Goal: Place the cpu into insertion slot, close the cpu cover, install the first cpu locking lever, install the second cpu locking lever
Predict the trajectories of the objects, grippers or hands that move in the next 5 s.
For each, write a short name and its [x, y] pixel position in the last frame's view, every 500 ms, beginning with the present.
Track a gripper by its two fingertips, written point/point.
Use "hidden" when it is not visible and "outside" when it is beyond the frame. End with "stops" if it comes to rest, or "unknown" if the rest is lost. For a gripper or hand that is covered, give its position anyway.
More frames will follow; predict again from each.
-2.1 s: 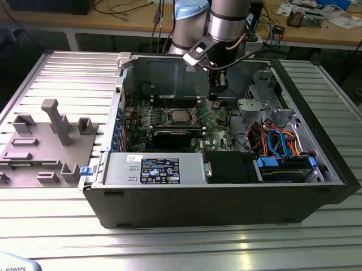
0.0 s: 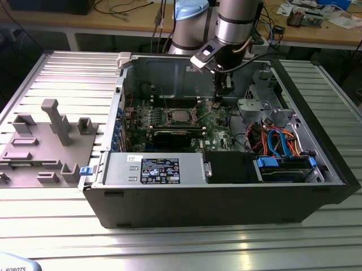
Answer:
metal CPU socket cover: [201, 111] [201, 111] [201, 111] [201, 110] [200, 110] [199, 109] [197, 108] [194, 108] [188, 109] [185, 111] [184, 113]
gripper: [217, 101]/[217, 101] [216, 104]/[216, 104] [216, 104]/[216, 104] [214, 104]/[214, 104] [213, 103]/[213, 103] [212, 102]/[212, 102] [211, 101]/[211, 101] [205, 101]/[205, 101] [199, 101]/[199, 101] [195, 102]/[195, 102] [190, 104]/[190, 104]

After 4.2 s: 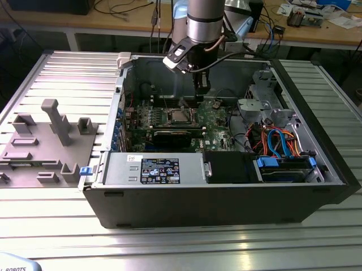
metal CPU socket cover: [186, 110] [184, 112] [183, 114] [182, 115] stops
gripper: [198, 101]/[197, 101] [193, 103]/[193, 103] [189, 105]/[188, 104] [184, 106]/[184, 105] [182, 108]/[182, 108] [180, 110]/[180, 110] [176, 112]/[176, 112] [175, 114]/[175, 114] [174, 116]/[174, 116] [176, 117]/[176, 116] [179, 115]/[179, 115]

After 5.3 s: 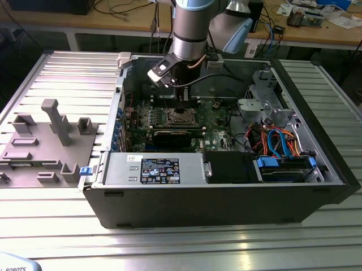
gripper: [180, 111]/[180, 111] [180, 108]/[180, 108] [180, 105]/[180, 104] [181, 101]/[181, 101] stops

